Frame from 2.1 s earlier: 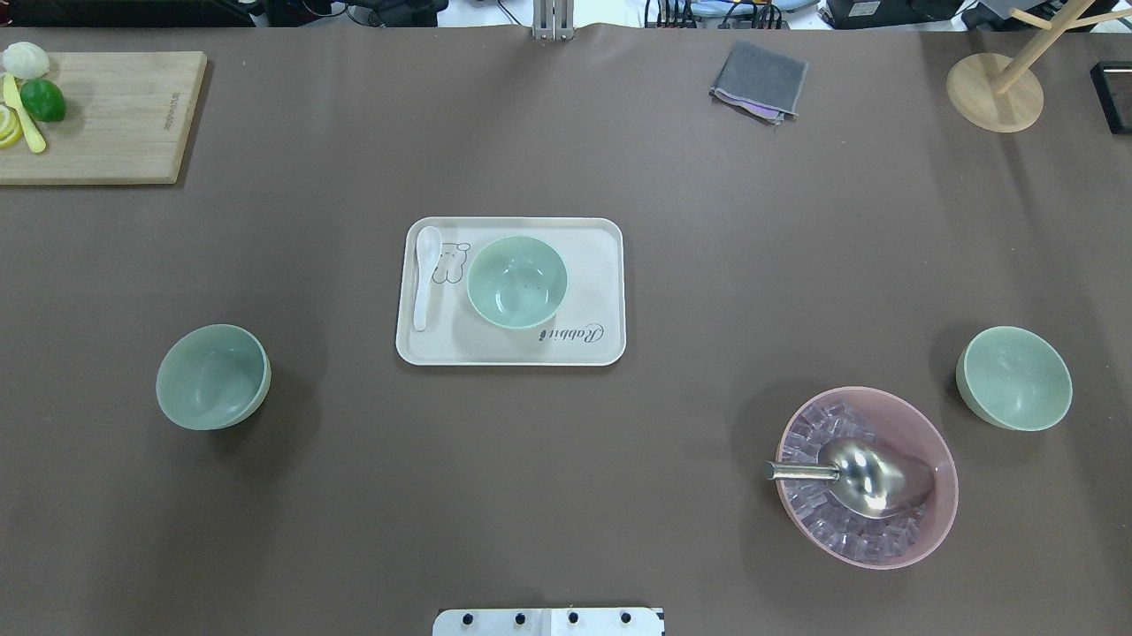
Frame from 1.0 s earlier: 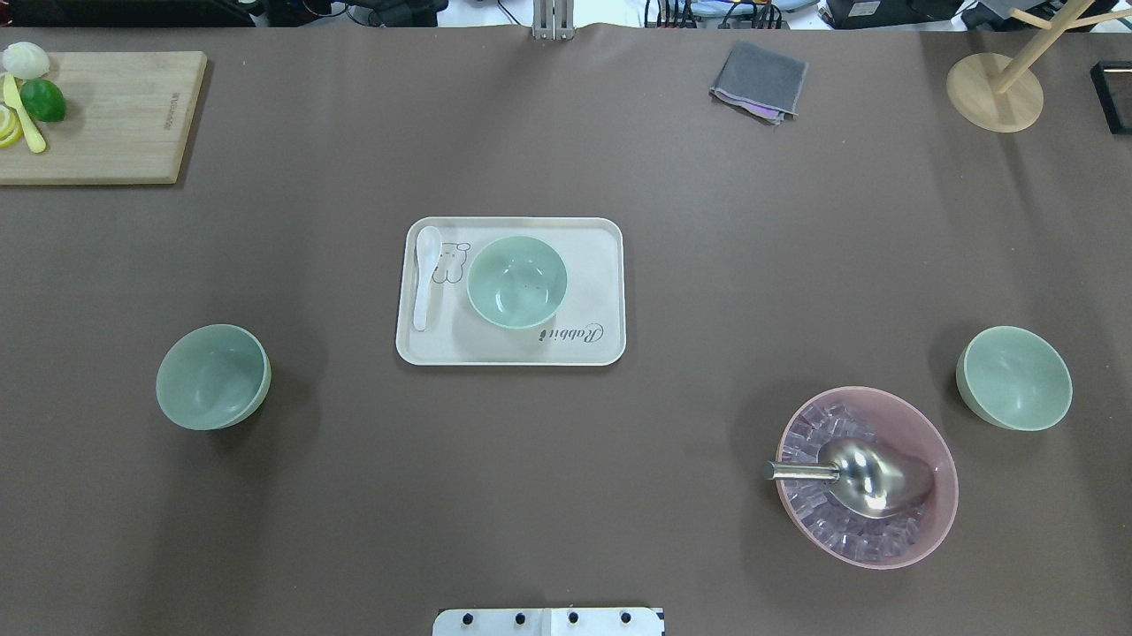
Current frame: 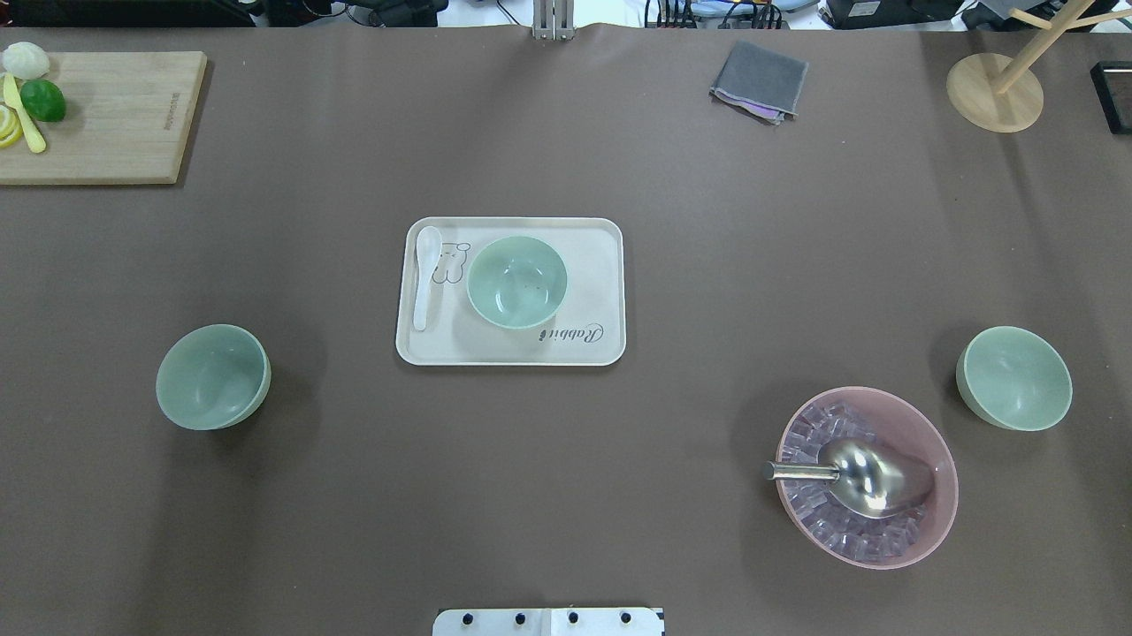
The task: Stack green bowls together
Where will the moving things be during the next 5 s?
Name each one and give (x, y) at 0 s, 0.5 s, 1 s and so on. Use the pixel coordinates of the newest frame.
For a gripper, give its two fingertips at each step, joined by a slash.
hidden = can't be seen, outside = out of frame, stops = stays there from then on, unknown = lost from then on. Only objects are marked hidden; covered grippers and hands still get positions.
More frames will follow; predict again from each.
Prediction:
pale green bowl: (1013, 378) (1013, 378) (1013, 378) (1013, 378) (1013, 378) (1013, 377) (1008, 368) (923, 301) (838, 234) (726, 204) (646, 216)
robot's left gripper: outside outside outside outside outside outside outside (1, 314)/(62, 312) (77, 339)/(131, 344) (139, 362)/(184, 367) (159, 361)/(194, 365)
robot's right gripper: outside outside (1084, 305)/outside (1053, 327)/(1095, 317) (1038, 351)/(1075, 337) (1031, 361)/(1064, 348) (1040, 358)/(1042, 357) (985, 305)/(987, 304) (882, 230)/(885, 230) (766, 216)/(769, 216) (690, 221)/(693, 221)

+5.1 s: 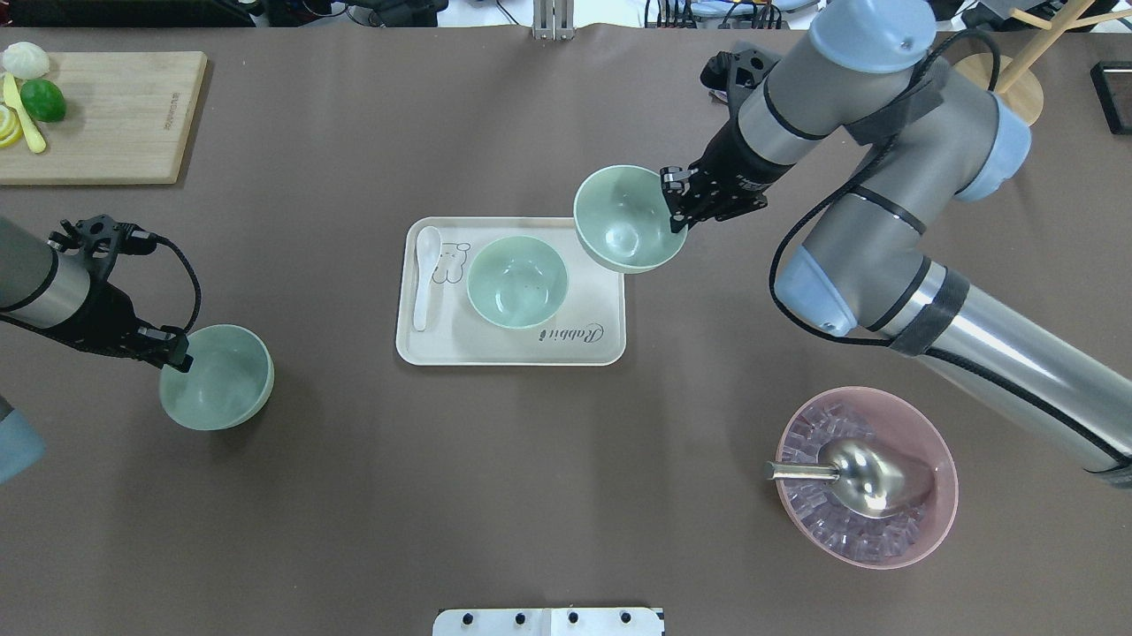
pale green bowl: (630, 219) (562, 228) (525, 242) (509, 259) (510, 269) (517, 275) stops
pale green bowl: (216, 376) (233, 368) (258, 349) (288, 324) (339, 285) (405, 238) (453, 242) (498, 251) (519, 253) (519, 265) (518, 270)
robot's left gripper: (164, 362)/(193, 365) (186, 362)/(188, 362) (215, 354)/(218, 354) (240, 326)/(242, 326) (267, 299)/(270, 299) (346, 249)/(349, 248) (426, 254)/(428, 253) (457, 265)/(460, 264) (467, 262)/(469, 262) (456, 262)/(486, 257) (411, 247)/(472, 234)
robot's right gripper: (676, 227)/(679, 228) (605, 245)/(608, 245) (569, 255)/(572, 256) (558, 270)/(561, 270) (555, 262)/(572, 265) (600, 218)/(661, 231) (733, 184)/(792, 196) (790, 185)/(847, 192) (808, 183)/(864, 189) (815, 182)/(871, 188) (832, 171)/(888, 178)

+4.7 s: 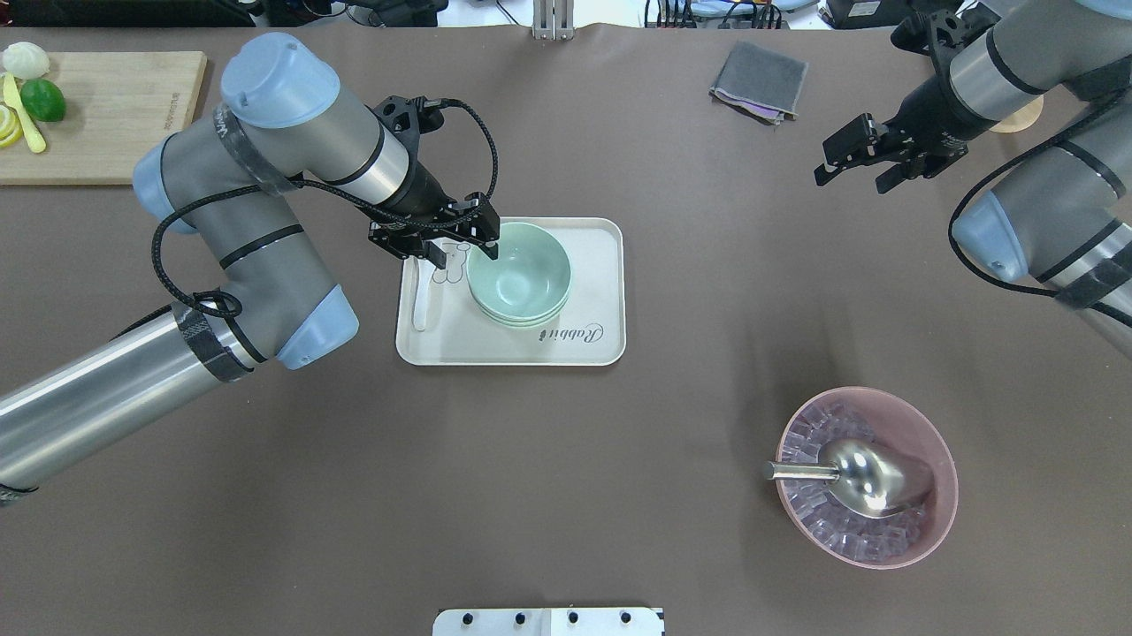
robot's left gripper: (448, 262)/(492, 254) (367, 232)/(428, 220) (158, 194)/(221, 203) outside outside outside outside outside outside stops
robot's right gripper: (818, 180)/(874, 187) (854, 168)/(910, 173) (975, 156)/(1035, 146) (1102, 167)/outside outside outside outside outside outside outside outside

